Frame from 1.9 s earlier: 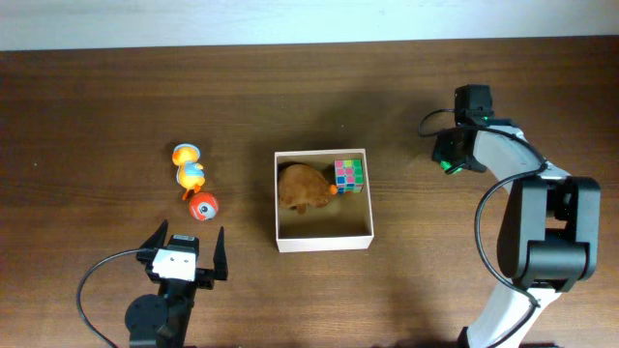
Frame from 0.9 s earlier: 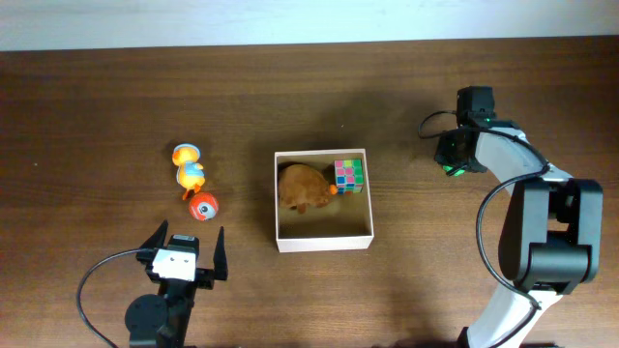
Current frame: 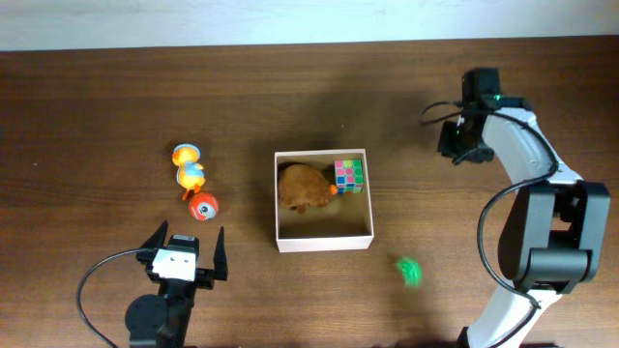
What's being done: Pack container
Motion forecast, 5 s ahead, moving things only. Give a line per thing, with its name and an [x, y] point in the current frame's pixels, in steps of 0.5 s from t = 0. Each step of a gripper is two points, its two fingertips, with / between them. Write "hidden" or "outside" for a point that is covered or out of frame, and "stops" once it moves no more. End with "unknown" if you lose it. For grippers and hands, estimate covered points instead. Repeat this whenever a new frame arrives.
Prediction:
green lattice ball: [409, 271] [382, 194] [388, 178] [395, 176] [396, 184] [398, 186] [399, 184] [399, 181] [400, 166] [401, 149] [367, 166]
robot's right gripper: [449, 150]/[464, 153] [440, 144]/[463, 148] [392, 146]/[418, 147] [378, 165]/[403, 165] [378, 178]/[405, 177] [381, 187]/[408, 186] [385, 185]/[407, 185] [385, 183]/[406, 183] [385, 173]/[405, 172] [387, 148]/[409, 145] [352, 164]/[373, 157]

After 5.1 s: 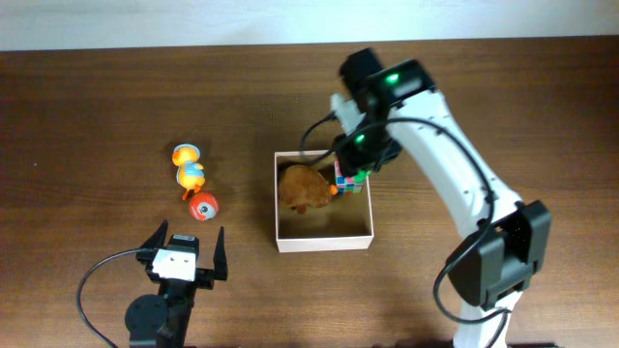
green lattice ball: [358, 171] [304, 230] [308, 232] stops
robot's left gripper: [168, 222]/[219, 228] [168, 222]/[219, 228] [168, 222]/[219, 228] [168, 222]/[219, 228] [168, 222]/[219, 228] [168, 222]/[219, 228] [168, 216]/[221, 225] [158, 181]/[212, 191] [198, 190]/[241, 195] [177, 172]/[221, 162] [166, 169]/[209, 154]
robot's right gripper: [341, 175]/[362, 166] [313, 209]/[333, 193] [317, 212]/[337, 197] [347, 148]/[378, 138] [474, 118]/[522, 138] [473, 158]/[517, 178] stops

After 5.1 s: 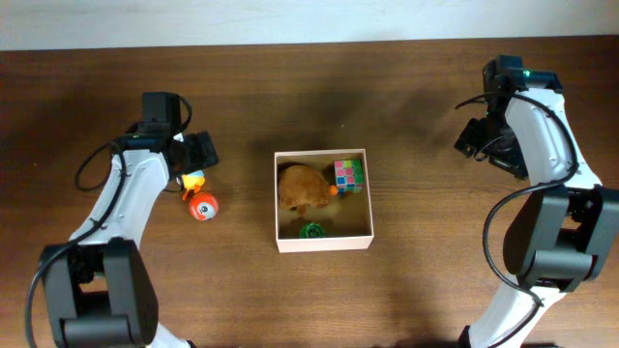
yellow and blue toy duck: [189, 170] [189, 170] [189, 170] [189, 172] [190, 175] [183, 163] [199, 142] [280, 145] [325, 189] [341, 212] [344, 215]
robot's left gripper: [163, 172]/[205, 156] [166, 190]/[207, 177] [169, 190]/[206, 178] [170, 174]/[197, 166] [183, 176]/[190, 174] [184, 175]/[184, 175] [178, 126]/[178, 126] [279, 142]/[280, 142] [329, 187]/[329, 188] [343, 207]/[343, 208] [344, 216]/[344, 217]

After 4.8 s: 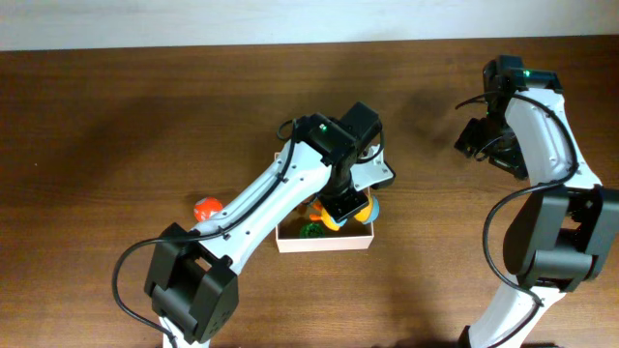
yellow and blue toy duck: [344, 213] [342, 218] [339, 217] [332, 218] stops
robot's left gripper: [346, 211]/[347, 211] [342, 219]/[342, 220] [333, 209]/[349, 234] [330, 180]/[351, 210] [243, 143]/[280, 149] [217, 194]/[254, 190] [209, 205]/[245, 201] [209, 202]/[244, 200] [202, 200]/[237, 198] [196, 198]/[231, 197] [186, 205]/[222, 202]

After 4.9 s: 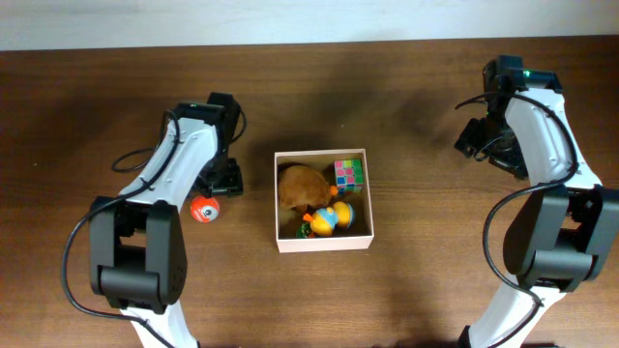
red ball with eye pattern: [204, 208] [206, 206] [209, 204] [211, 203] [211, 204] [211, 175] [258, 159] hidden [342, 195] hidden [346, 196]
robot's left gripper: [190, 201]/[225, 199] [193, 212]/[226, 208] [193, 209]/[223, 205] [196, 214]/[226, 210] [202, 211]/[222, 208] [199, 180]/[220, 177] [252, 149]/[273, 154] [318, 169]/[335, 182] [340, 194]/[355, 206] [336, 189]/[363, 213] [336, 189]/[364, 213]

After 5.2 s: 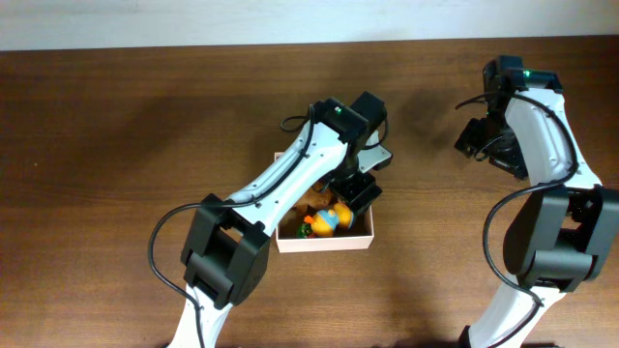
red ball with eye pattern: [346, 196] [349, 195] [349, 195] [349, 195] hidden hidden hidden [349, 195] [347, 194] [335, 191] [322, 192]
robot's left gripper: [337, 187]/[364, 211] [342, 180]/[365, 201] [342, 178]/[365, 199] [337, 185]/[360, 206] [339, 186]/[359, 205] [339, 183]/[362, 204] [337, 189]/[358, 209] [340, 192]/[355, 205] [338, 190]/[351, 203] [332, 185]/[346, 198] [308, 192]/[323, 204]

